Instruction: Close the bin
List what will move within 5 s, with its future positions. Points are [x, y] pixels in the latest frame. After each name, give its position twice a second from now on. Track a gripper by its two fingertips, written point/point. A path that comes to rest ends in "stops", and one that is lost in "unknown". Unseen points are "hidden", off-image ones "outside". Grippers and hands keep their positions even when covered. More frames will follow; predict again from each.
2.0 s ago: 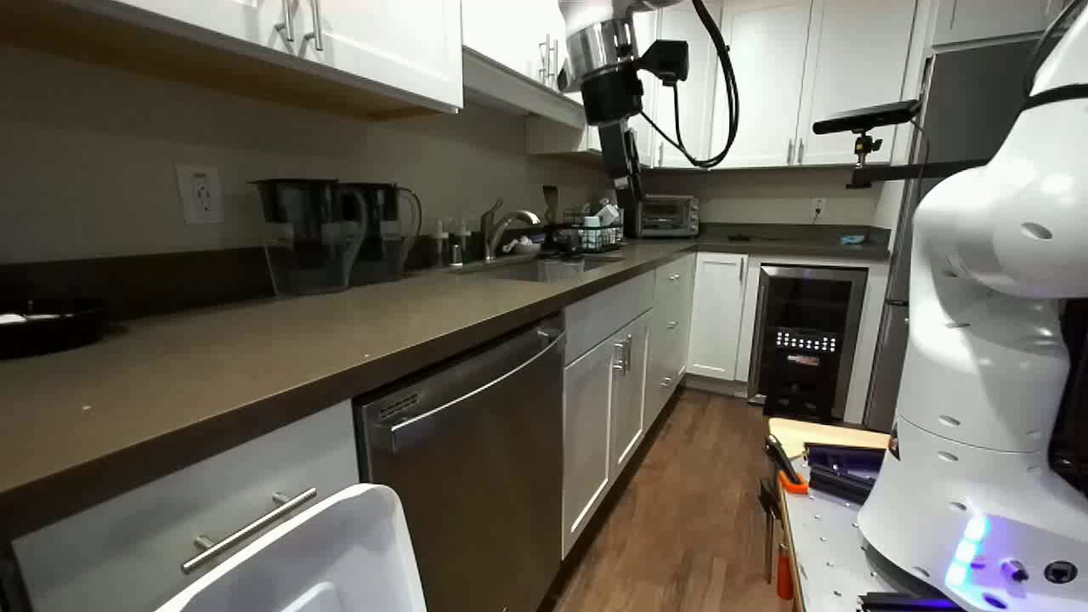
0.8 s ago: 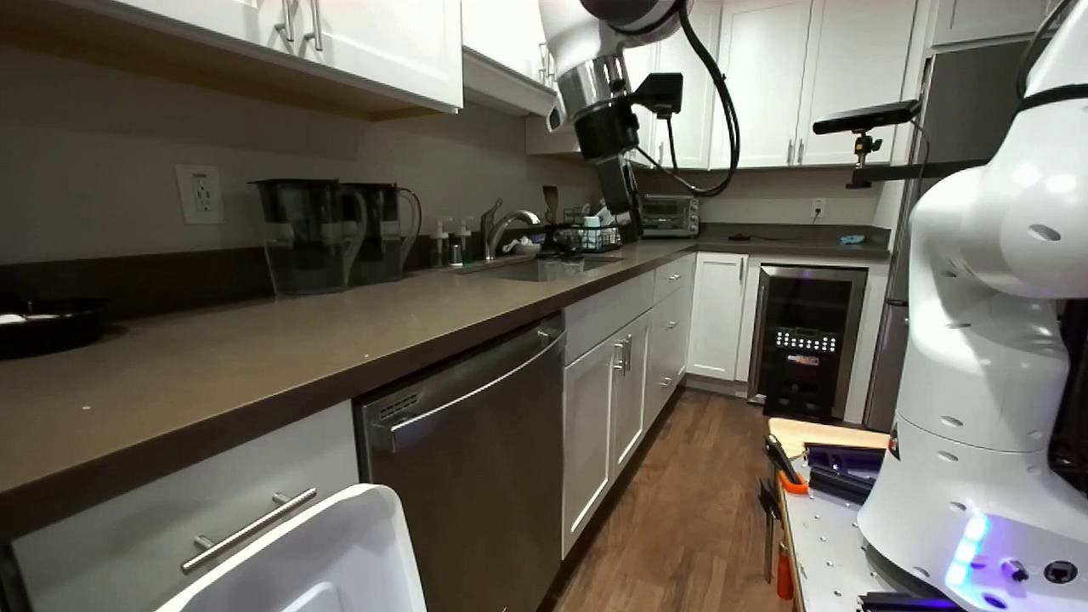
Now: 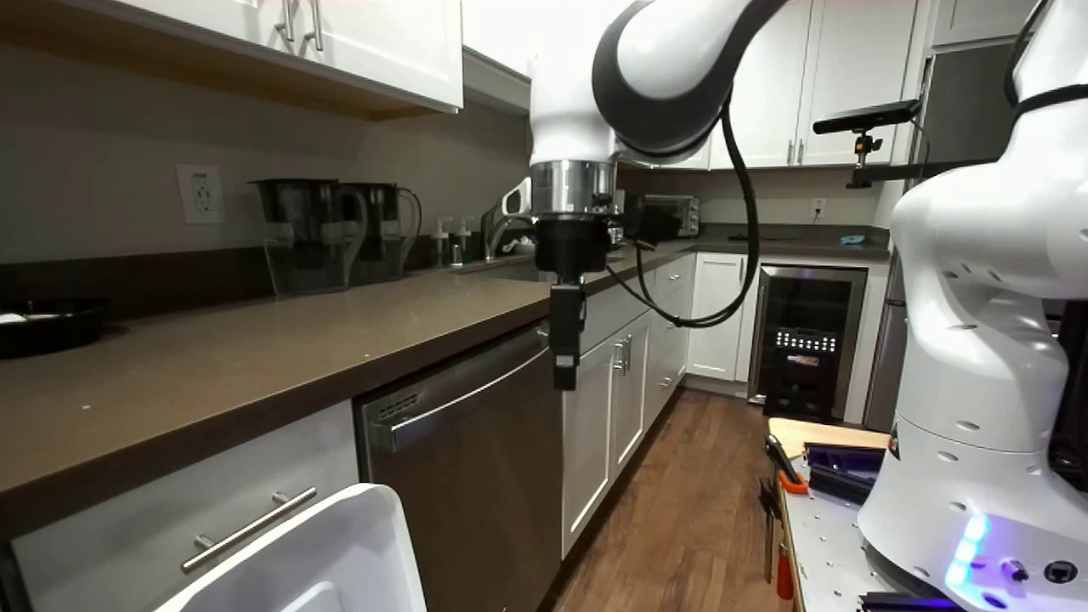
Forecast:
gripper: [572, 363]/[567, 385] [523, 417]/[498, 448] [470, 482]/[431, 529] [419, 496]/[370, 551] [386, 466]/[329, 515] [373, 466]/[315, 511] [359, 487]/[320, 517] [345, 491]/[309, 519] [324, 499]/[321, 502] [332, 513]/[328, 517] [331, 516]/[329, 518]

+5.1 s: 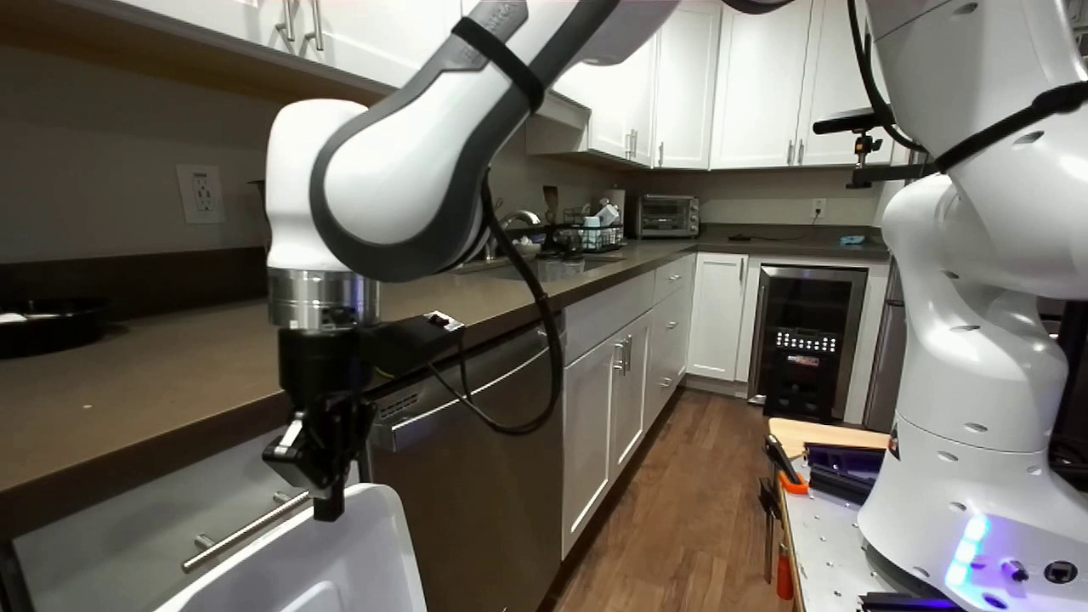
white bin lid: [316, 575] [315, 575] [312, 575] [316, 575] [316, 575] [316, 575] [316, 575] [319, 575] [323, 575] [355, 579] hidden
gripper: [331, 515]/[328, 518] [316, 515]/[313, 518] [305, 513]/[301, 516] [291, 513]/[288, 516] [292, 513]/[289, 516] [294, 512]/[291, 515] [295, 513]/[291, 516] [286, 513]/[282, 516] [296, 514]/[293, 516] [326, 522]/[324, 525] [446, 602]/[444, 606]

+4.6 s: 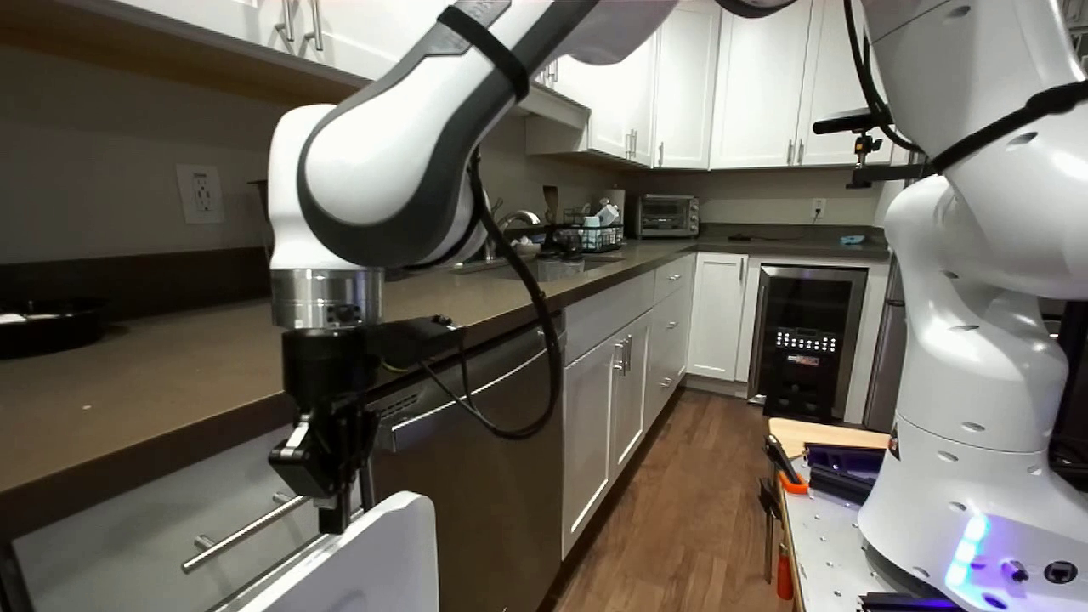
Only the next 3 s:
gripper: [337, 527]/[334, 529] outside outside outside outside outside outside

